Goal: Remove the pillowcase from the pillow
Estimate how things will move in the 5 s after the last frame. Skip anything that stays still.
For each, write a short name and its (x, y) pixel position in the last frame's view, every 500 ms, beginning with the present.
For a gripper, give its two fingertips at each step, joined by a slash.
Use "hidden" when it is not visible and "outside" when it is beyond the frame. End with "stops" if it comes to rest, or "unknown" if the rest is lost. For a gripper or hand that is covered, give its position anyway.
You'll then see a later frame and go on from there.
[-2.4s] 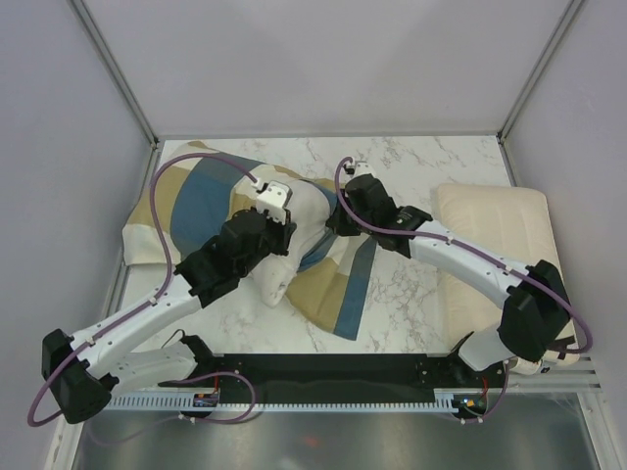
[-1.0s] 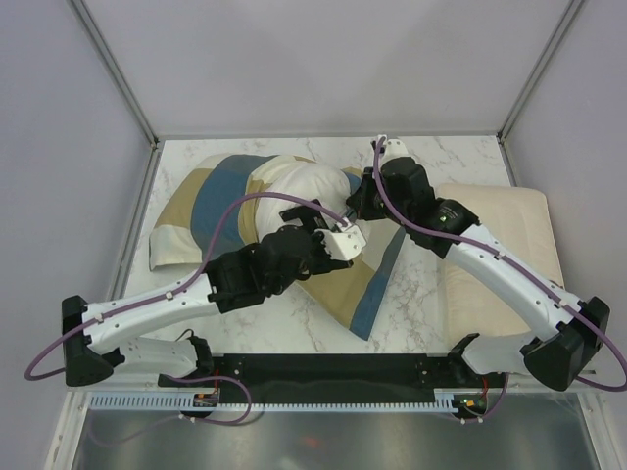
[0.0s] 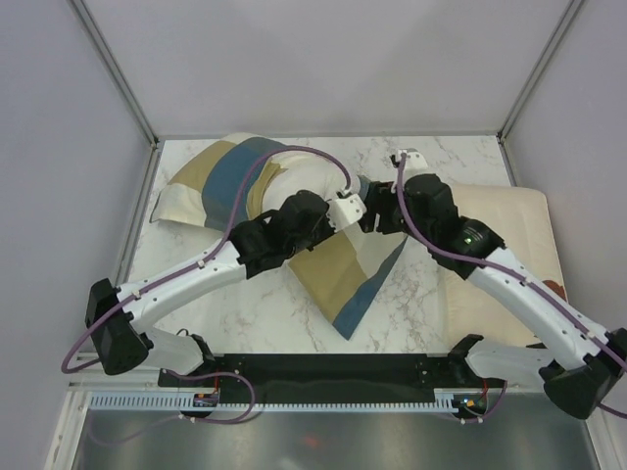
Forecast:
white pillow: (265, 193) (266, 192) (272, 195) (272, 194) (272, 194) (277, 193) (287, 193) (351, 173) (378, 160) (351, 162) (342, 168)
blue, tan and cream pillowcase: (280, 221) (285, 214) (293, 217) (294, 210) (295, 201) (298, 188) (305, 177) (339, 173) (363, 175) (368, 182) (364, 187)
robot's left gripper: (322, 219)/(322, 220) (327, 209)/(327, 210) (333, 216)/(333, 216) (327, 211)/(328, 211) (319, 214)/(319, 215) (317, 231)/(318, 231) (324, 246)/(325, 246) (317, 290)/(317, 290) (332, 232)/(341, 244) (360, 131)/(387, 167) (363, 125)/(390, 161)
robot's right gripper: (352, 213)/(375, 209) (344, 230)/(371, 220) (329, 225)/(356, 220) (338, 210)/(340, 210) (340, 205)/(340, 205) (360, 197)/(360, 197) (374, 189)/(374, 189) (444, 148)/(444, 148) (438, 150)/(438, 150) (398, 160)/(398, 160) (375, 173)/(375, 173)

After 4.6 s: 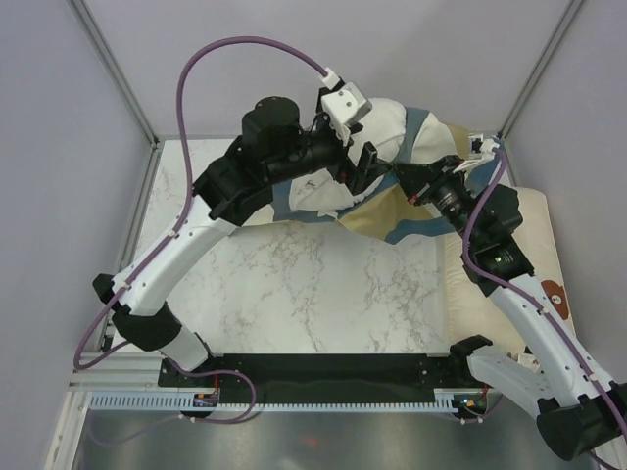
white pillow: (348, 164) (340, 170) (335, 173) (332, 173) (317, 176) (299, 180) (280, 185) (274, 187) (274, 189) (273, 190) (285, 178)
blue, tan and cream pillowcase: (368, 184) (363, 188) (359, 190) (357, 188) (342, 196) (321, 213) (300, 230) (292, 235) (288, 234) (285, 233) (292, 223)
robot's left gripper: (366, 129)/(393, 166) (361, 125)/(388, 160) (346, 133)/(375, 164) (358, 159)/(359, 160) (333, 182)/(334, 183) (310, 229)/(311, 230) (311, 229)/(312, 230) (310, 231)/(311, 232) (309, 236)/(310, 237) (304, 242)/(305, 242) (310, 230)/(311, 230)
robot's right gripper: (391, 163)/(391, 163) (375, 175)/(375, 175) (379, 190)/(379, 190) (386, 194)/(386, 194) (412, 172)/(412, 172) (464, 106)/(468, 107) (346, 230)/(363, 230) (329, 230)/(348, 231) (328, 242)/(348, 243) (329, 250)/(329, 250) (344, 254)/(344, 254)

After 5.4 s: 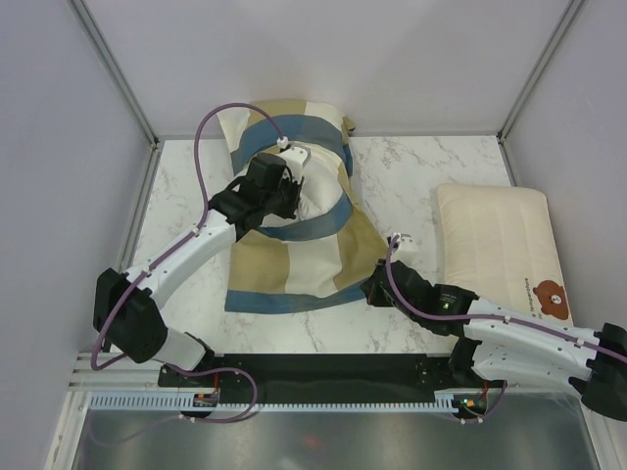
white pillow: (294, 168) (295, 173) (297, 177) (297, 178) (297, 181) (294, 177) (289, 169) stops
blue, tan and cream pillowcase: (298, 215) (301, 219) (304, 223) (304, 225) (306, 228) (302, 224) (295, 215) (293, 211) (294, 211) (295, 211) (305, 206)
robot's left gripper: (296, 201)/(297, 202) (305, 212)/(306, 212) (308, 218)/(308, 218) (309, 219)/(309, 220) (313, 222)/(314, 223) (314, 225)/(315, 225) (284, 193)/(285, 193) (287, 195)/(288, 196) (290, 195)/(291, 195) (288, 194)/(289, 194) (274, 185)/(275, 185)
robot's right gripper: (361, 287)/(361, 287) (317, 235)/(344, 231) (302, 231)/(330, 228) (310, 238)/(339, 236) (329, 240)/(329, 240) (336, 250)/(336, 250) (365, 280)/(365, 280) (340, 261)/(370, 257) (323, 240)/(355, 232) (330, 235)/(330, 235) (353, 223)/(353, 223)

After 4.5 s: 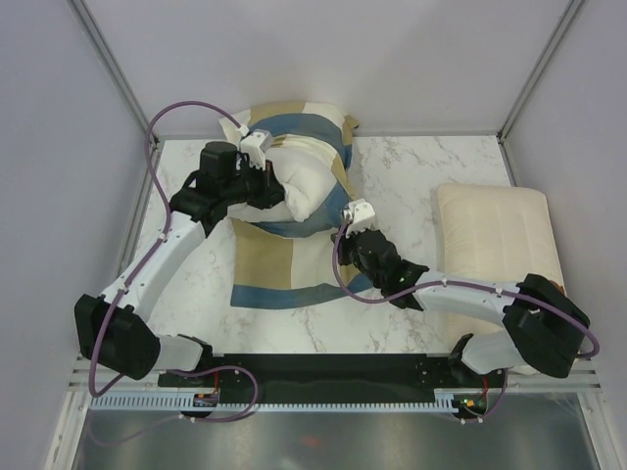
white pillow: (289, 168) (286, 169) (286, 170) (284, 174) (276, 182) (277, 181) (280, 179) (325, 172) (330, 173) (333, 175) (335, 177)
blue, tan and cream pillowcase: (295, 211) (306, 206) (316, 203) (322, 204) (313, 216) (308, 220) (303, 225) (310, 207) (305, 204) stops
robot's left gripper: (286, 193)/(287, 193) (273, 184)/(274, 184) (267, 177)/(268, 177) (283, 189)/(283, 189) (263, 180)/(264, 180) (256, 171)/(257, 171) (287, 157)/(288, 157) (349, 164)/(350, 164) (363, 170)/(364, 170) (366, 178)/(367, 178) (349, 172)/(373, 178)
robot's right gripper: (332, 236)/(332, 236) (355, 222)/(355, 222) (361, 213)/(361, 213) (375, 197)/(375, 197) (370, 200)/(370, 200) (356, 198)/(356, 198) (383, 187)/(413, 191) (356, 205)/(377, 208) (318, 221)/(341, 219) (302, 211)/(328, 211) (316, 212)/(316, 212)

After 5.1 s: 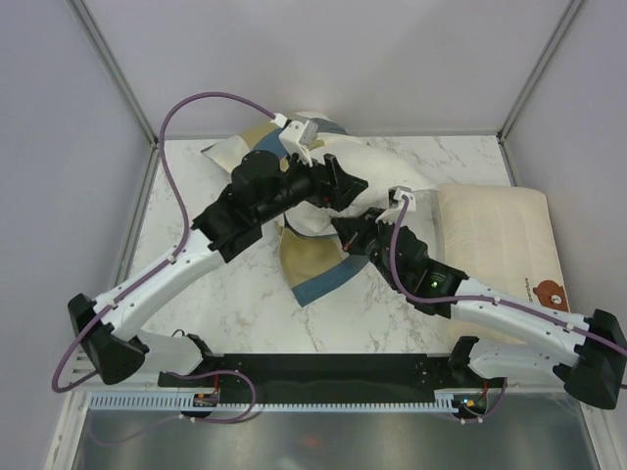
white pillow: (336, 177) (364, 188) (373, 195) (377, 198) (374, 193) (374, 188) (375, 185) (374, 186) (373, 188) (356, 192) (340, 196)
blue, tan and cream pillowcase: (301, 204) (314, 205) (318, 207) (320, 210) (318, 212) (317, 207) (315, 200) (311, 198) (310, 199) (293, 205) (278, 216)
robot's left gripper: (340, 172)/(367, 182) (311, 185)/(344, 192) (305, 194)/(337, 200) (323, 196)/(323, 196) (275, 185)/(275, 185) (259, 181)/(259, 181) (302, 205)/(306, 206) (310, 226)/(339, 231) (321, 218)/(322, 218) (274, 211)/(274, 211) (251, 211)/(252, 211)
robot's right gripper: (335, 219)/(335, 219) (381, 233)/(381, 233) (400, 244)/(400, 244) (404, 242)/(404, 242) (424, 228)/(424, 228) (429, 220)/(429, 220) (441, 218)/(441, 218) (428, 220)/(428, 220) (428, 229)/(428, 229) (427, 229)/(427, 229) (444, 216)/(444, 216)

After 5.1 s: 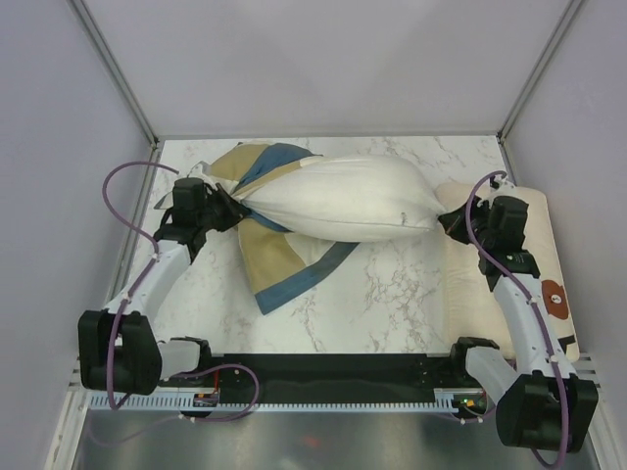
white pillow: (336, 197) (364, 208) (370, 210) (375, 210) (373, 206) (372, 201) (376, 196) (413, 188) stops
blue, tan and cream pillowcase: (274, 219) (289, 233) (293, 241) (293, 241) (292, 240) (296, 235) (303, 229) (325, 221) (326, 220) (322, 220) (313, 218)
robot's left gripper: (246, 210)/(246, 210) (296, 222)/(296, 222) (308, 233)/(308, 233) (307, 233)/(307, 233) (307, 233)/(307, 233) (291, 221)/(291, 221) (279, 212)/(279, 212) (230, 177)/(261, 191) (238, 209)/(266, 212) (237, 218)/(237, 218) (190, 217)/(190, 217)
robot's right gripper: (444, 218)/(444, 218) (460, 189)/(486, 200) (444, 165)/(478, 167) (335, 222)/(362, 205) (330, 219)/(345, 210) (352, 199)/(352, 199) (370, 193)/(370, 193) (399, 193)/(399, 193) (398, 194)/(398, 194) (399, 195)/(399, 195) (395, 192)/(395, 192)

